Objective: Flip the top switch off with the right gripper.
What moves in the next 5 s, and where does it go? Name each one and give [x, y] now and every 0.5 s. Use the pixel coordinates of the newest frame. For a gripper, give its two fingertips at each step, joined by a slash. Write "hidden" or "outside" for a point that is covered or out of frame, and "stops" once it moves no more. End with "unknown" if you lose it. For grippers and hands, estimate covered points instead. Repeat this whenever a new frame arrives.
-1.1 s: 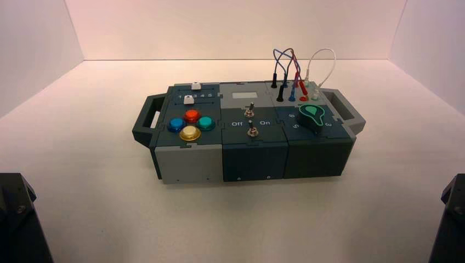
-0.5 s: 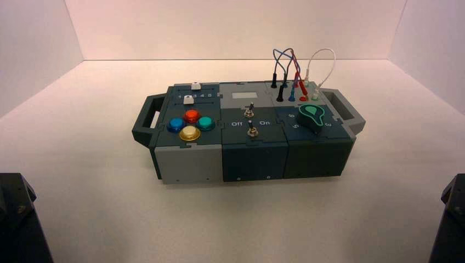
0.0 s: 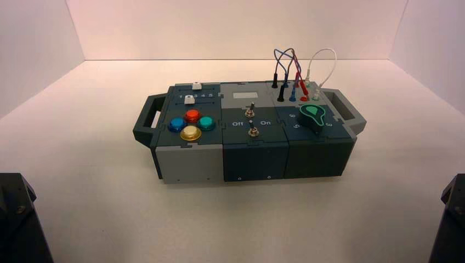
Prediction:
left gripper: outside [110, 28]/[114, 25] [118, 52]/[122, 50] [134, 77]/[139, 75] [147, 99]/[152, 98] [153, 119]/[157, 118] [154, 118]/[158, 117] [156, 118]/[160, 117] stops
right gripper: outside outside outside [400, 3]/[402, 6] [385, 14]/[388, 18] [376, 22]/[379, 26] [354, 42]/[357, 45] [332, 62]/[335, 65] [311, 81]/[315, 83] [296, 93]/[300, 95] [282, 105]/[286, 106]

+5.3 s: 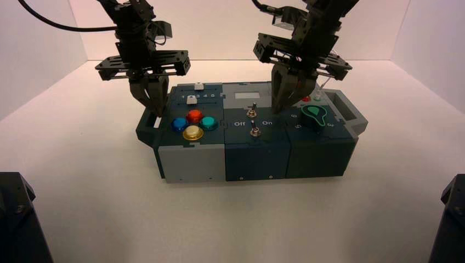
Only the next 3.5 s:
right gripper: [273, 112]/[277, 113] [259, 117]/[262, 118] [254, 115]/[256, 116] [254, 115]/[256, 116] [254, 116]/[256, 117] [254, 117]/[256, 118] [241, 115]/[244, 116] [232, 113]/[235, 114]

